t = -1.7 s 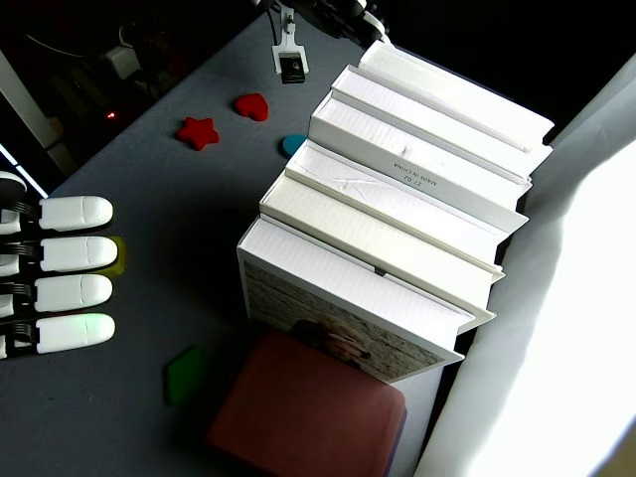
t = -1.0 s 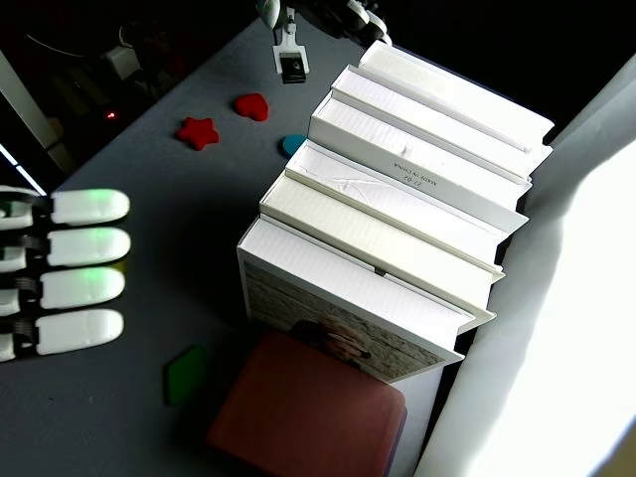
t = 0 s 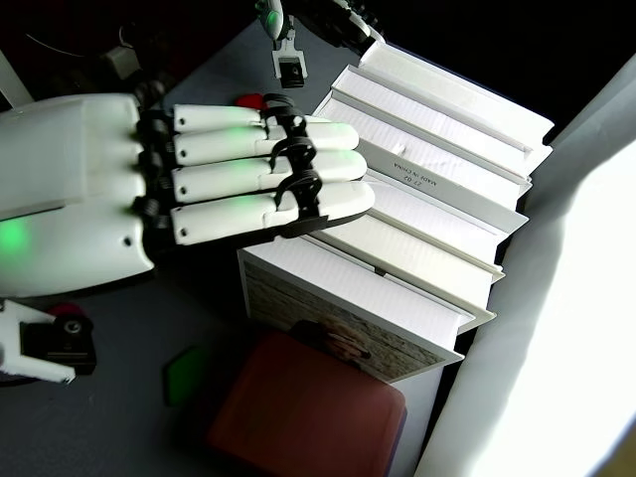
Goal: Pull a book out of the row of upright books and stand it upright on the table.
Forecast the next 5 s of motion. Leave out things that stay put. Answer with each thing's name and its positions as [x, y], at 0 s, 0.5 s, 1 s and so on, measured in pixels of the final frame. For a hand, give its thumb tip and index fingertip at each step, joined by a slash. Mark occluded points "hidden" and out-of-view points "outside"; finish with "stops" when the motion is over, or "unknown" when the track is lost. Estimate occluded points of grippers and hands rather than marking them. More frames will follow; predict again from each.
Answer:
Fashion India book: [362, 252] [350, 244] [323, 226] [286, 202] [276, 196] [276, 196] [276, 196] [277, 195] [275, 191] [260, 170] [230, 134]
left robot hand: [184, 219]/[374, 198] [175, 181]/[356, 144] [135, 151]/[306, 100] [77, 133]/[234, 77] [51, 101]/[207, 55] [115, 139]/[254, 66] [137, 161]/[265, 66] [156, 168]/[268, 76] [190, 172]/[276, 93] [177, 155]/[253, 68] [146, 122]/[219, 27]
right robot hand: [275, 41]/[385, 43] [275, 40]/[385, 43] [275, 38]/[386, 43] [276, 36]/[389, 45] [277, 38]/[390, 46] [279, 38]/[391, 46] [279, 40]/[391, 47] [278, 45]/[383, 47] [278, 51]/[370, 47] [280, 54]/[370, 46] [282, 55]/[376, 44]

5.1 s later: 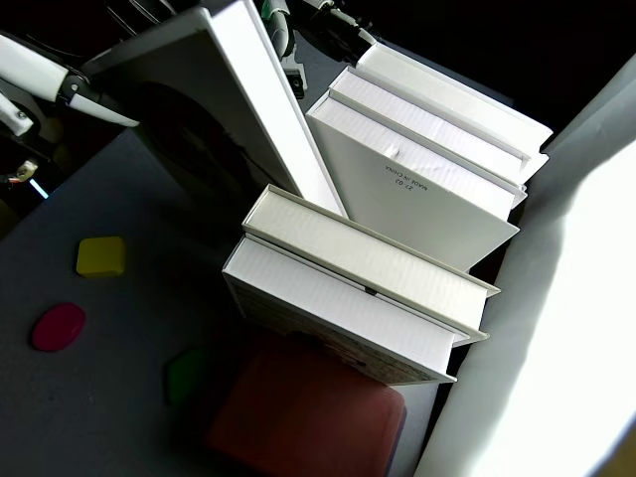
Fashion India book: [224, 130] [186, 131] [155, 120] [141, 109] [159, 129] [179, 143] [201, 157] [212, 162] [221, 165] stops
left robot hand: [139, 121]/[209, 25] [106, 111]/[175, 24] [71, 91]/[142, 10] [49, 72]/[126, 0] [82, 97]/[158, 23] [112, 111]/[188, 36] [136, 127]/[213, 59] [150, 132]/[228, 67] [162, 133]/[240, 71] [164, 134]/[241, 75] [166, 135]/[243, 80]
right robot hand: [281, 58]/[377, 44] [285, 63]/[372, 49] [286, 66]/[375, 49] [286, 66]/[377, 47] [288, 68]/[377, 47] [290, 69]/[373, 49] [289, 68]/[375, 48] [288, 73]/[370, 49] [286, 80]/[364, 51] [287, 86]/[361, 59] [286, 103]/[353, 69]

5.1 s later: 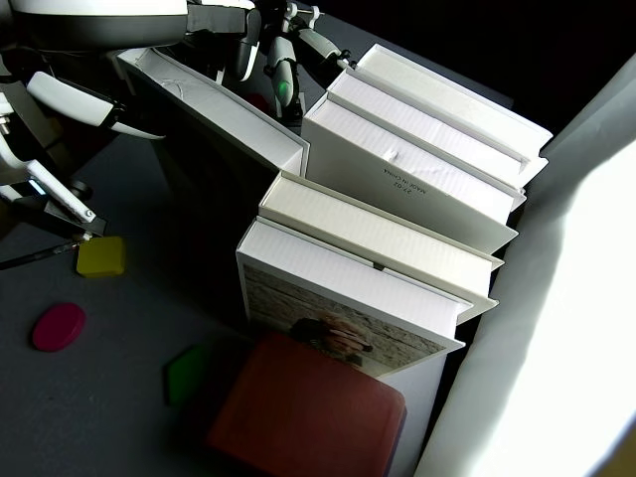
Fashion India book: [225, 168] [225, 168] [228, 172] [232, 176] [227, 189] [220, 193] [218, 191] [218, 191] [223, 183] [197, 159] [165, 142]
left robot hand: [166, 135]/[243, 81] [166, 136]/[242, 80] [169, 140]/[265, 93] [172, 144]/[288, 106] [147, 161]/[297, 117] [79, 165]/[279, 108] [67, 158]/[259, 80] [96, 152]/[260, 64] [165, 151]/[240, 101] [139, 127]/[222, 76] [100, 101]/[181, 42]
right robot hand: [285, 106]/[351, 71] [280, 110]/[347, 73] [283, 110]/[349, 71] [285, 110]/[351, 70] [285, 111]/[352, 70] [284, 108]/[353, 71] [284, 98]/[357, 68] [284, 100]/[357, 67] [285, 99]/[359, 65] [292, 116]/[359, 64] [291, 110]/[362, 60]

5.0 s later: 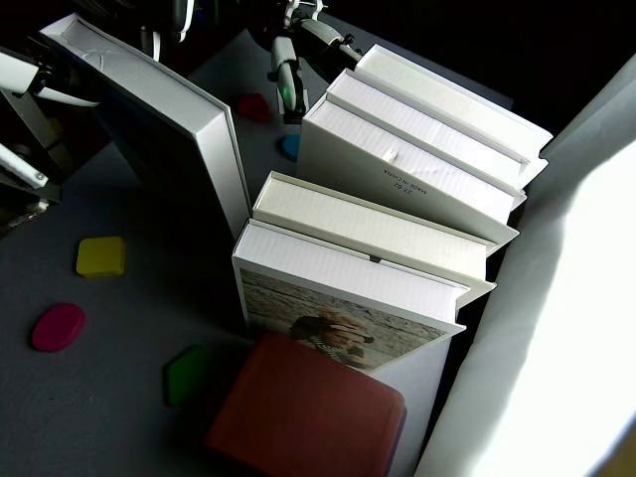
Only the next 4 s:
Fashion India book: [165, 142] [181, 149] [227, 152] [246, 141] [252, 147] [254, 156] [241, 162] [231, 165] [231, 165]
red star block: hidden hidden hidden [198, 132] [198, 132] [198, 132] [197, 130] [190, 118] [190, 118]
left robot hand: [100, 101]/[181, 42] [124, 114]/[204, 57] [136, 139]/[234, 85] [109, 104]/[271, 29] [69, 116]/[224, 46] [26, 140]/[157, 81] [0, 129]/[126, 80] [0, 89]/[86, 42] [0, 124]/[107, 91]
right robot hand: [291, 110]/[362, 60] [291, 98]/[359, 63] [291, 90]/[362, 59] [300, 65]/[363, 58] [301, 48]/[378, 53] [299, 34]/[397, 47] outside outside outside

